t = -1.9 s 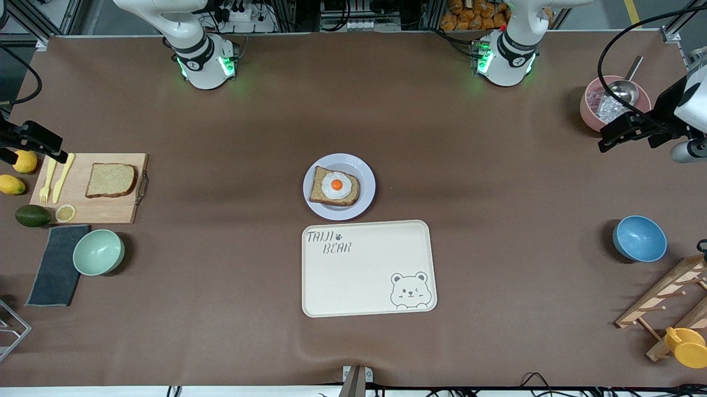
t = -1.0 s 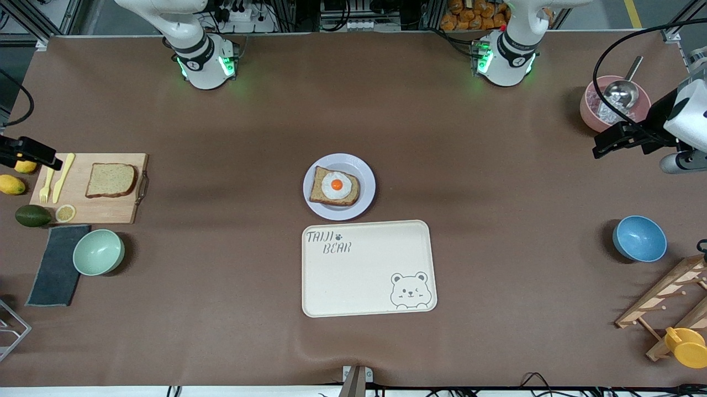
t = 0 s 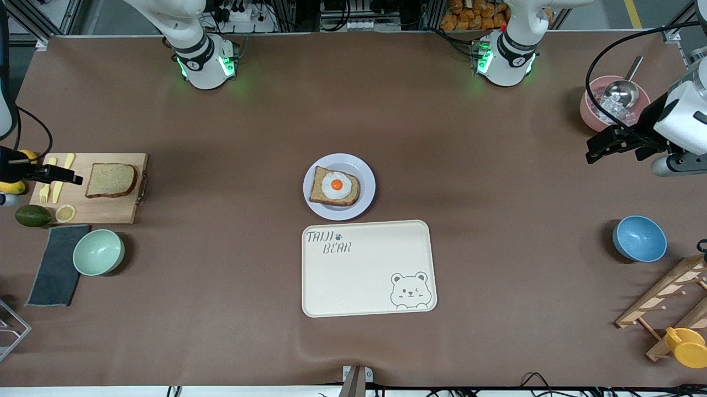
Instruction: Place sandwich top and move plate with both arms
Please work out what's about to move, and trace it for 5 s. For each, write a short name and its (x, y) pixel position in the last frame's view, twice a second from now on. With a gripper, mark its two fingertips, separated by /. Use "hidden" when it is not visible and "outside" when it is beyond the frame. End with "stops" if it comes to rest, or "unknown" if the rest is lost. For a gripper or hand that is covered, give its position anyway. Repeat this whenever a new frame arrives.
plain bread slice: (112, 180) (112, 180) (112, 180) (112, 180) (112, 180) (112, 180) (113, 180) (118, 181) (126, 182) (143, 184) (160, 186)
robot's right gripper: (50, 180)/(79, 181) (57, 181)/(83, 181) (64, 180)/(86, 178) (77, 184)/(95, 182) (81, 184)/(96, 181) (88, 184)/(99, 183) (92, 184)/(95, 184) (97, 183)/(98, 183) (100, 184)/(101, 184) (106, 185)/(107, 185) (131, 190)/(131, 190)

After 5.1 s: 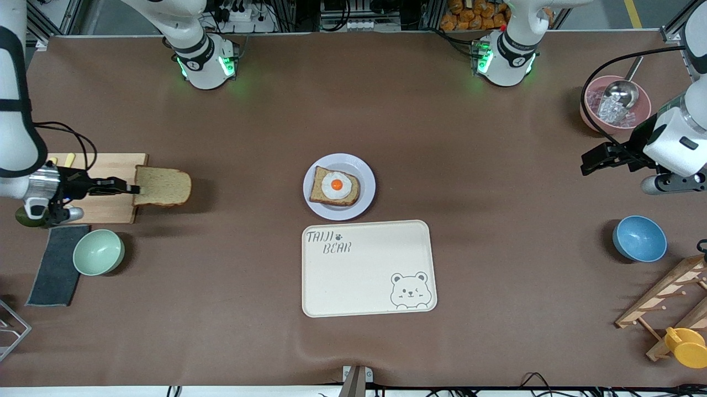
plain bread slice: (162, 186) (213, 183) (252, 182) (299, 184) (316, 184) (325, 182) (331, 180) (336, 178) stops
robot's left gripper: (584, 172)/(627, 168) (583, 173)/(626, 169) (585, 173)/(627, 169) (585, 173)/(627, 169) (584, 173)/(627, 169) (586, 174)/(629, 170) (585, 175)/(628, 171) (583, 176)/(625, 172) (583, 177)/(626, 173) (583, 179)/(625, 175) (574, 192)/(614, 188)
robot's right gripper: (136, 190)/(137, 190) (189, 188)/(189, 188) (229, 187)/(230, 186) (277, 185)/(278, 185) (296, 184)/(297, 184) (311, 182)/(312, 182) (316, 177)/(317, 177) (315, 176)/(316, 176) (312, 177)/(319, 177) (307, 183)/(316, 183) (294, 191)/(307, 191)

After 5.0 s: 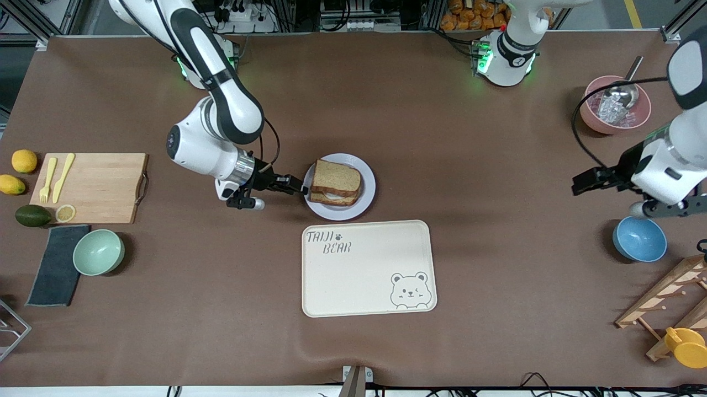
plain bread slice: (337, 179) (337, 179) (337, 179) (337, 179) (337, 179) (337, 179) (337, 179) (337, 179) (337, 179) (335, 179) (323, 175)
robot's left gripper: (574, 192)/(614, 188) (501, 234)/(528, 229) (454, 225)/(475, 219) (421, 206)/(435, 208) (394, 198)/(404, 203) (386, 196)/(395, 201) (381, 193)/(388, 198) (375, 192)/(381, 197) (368, 191)/(373, 196) (365, 192)/(366, 193) (354, 188)/(354, 188)
robot's right gripper: (294, 191)/(307, 191) (251, 203)/(264, 202) (181, 206)/(197, 205) (118, 204)/(136, 202) (74, 185)/(96, 180) (29, 164)/(64, 162) (29, 167)/(64, 165) (28, 167)/(64, 165) (27, 168)/(64, 166) (27, 168)/(64, 165) (21, 171)/(60, 167)

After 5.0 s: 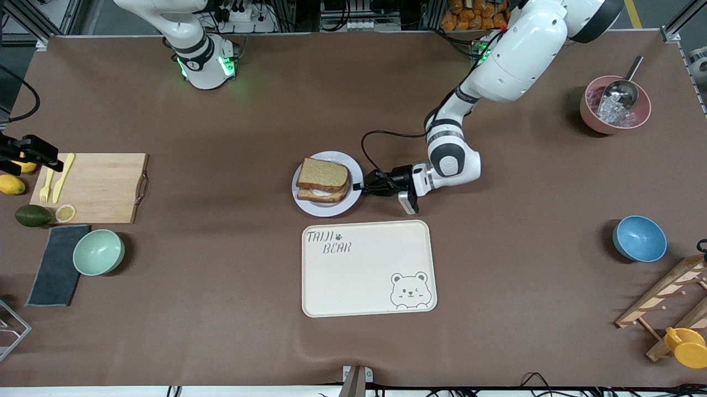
plain bread slice: (323, 175) (314, 177) (313, 184) (311, 192) (316, 202) (334, 221) (355, 240) (371, 250) (373, 251) stops
round pale lavender plate: (327, 184) (319, 186) (317, 193) (315, 200) (321, 210) (339, 228) (360, 245) (376, 255) stops
bread slice with fried egg: (323, 185) (314, 187) (313, 194) (311, 203) (316, 212) (335, 231) (356, 249) (372, 259) stops
robot's left gripper: (354, 188)/(354, 188) (346, 189)/(347, 189) (345, 195)/(345, 196) (345, 203)/(346, 203) (353, 211)/(353, 211) (370, 226)/(371, 226) (394, 243)/(394, 243) (408, 252)/(408, 252) (410, 252)/(410, 252) (408, 255)/(408, 255) (411, 258)/(413, 259)

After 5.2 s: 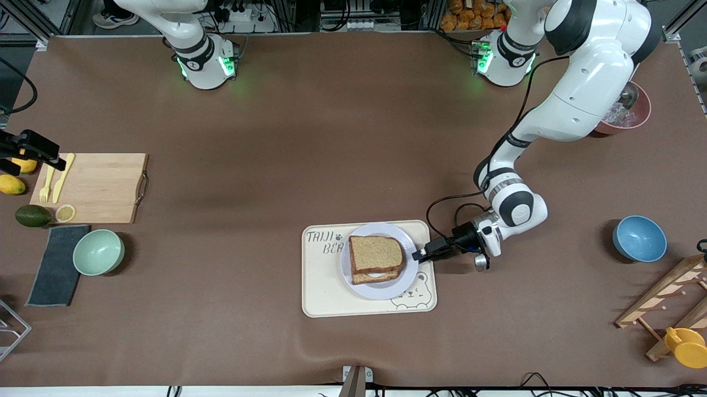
robot's left gripper: (414, 258)/(417, 261) (424, 256)/(430, 260) (439, 261)/(450, 260) (470, 251)/(492, 254) (532, 227)/(568, 232) (596, 207)/(644, 210) (623, 183)/(673, 182) (631, 172)/(680, 168) (632, 166)/(681, 160) (634, 161)/(682, 154) (630, 161)/(677, 154)

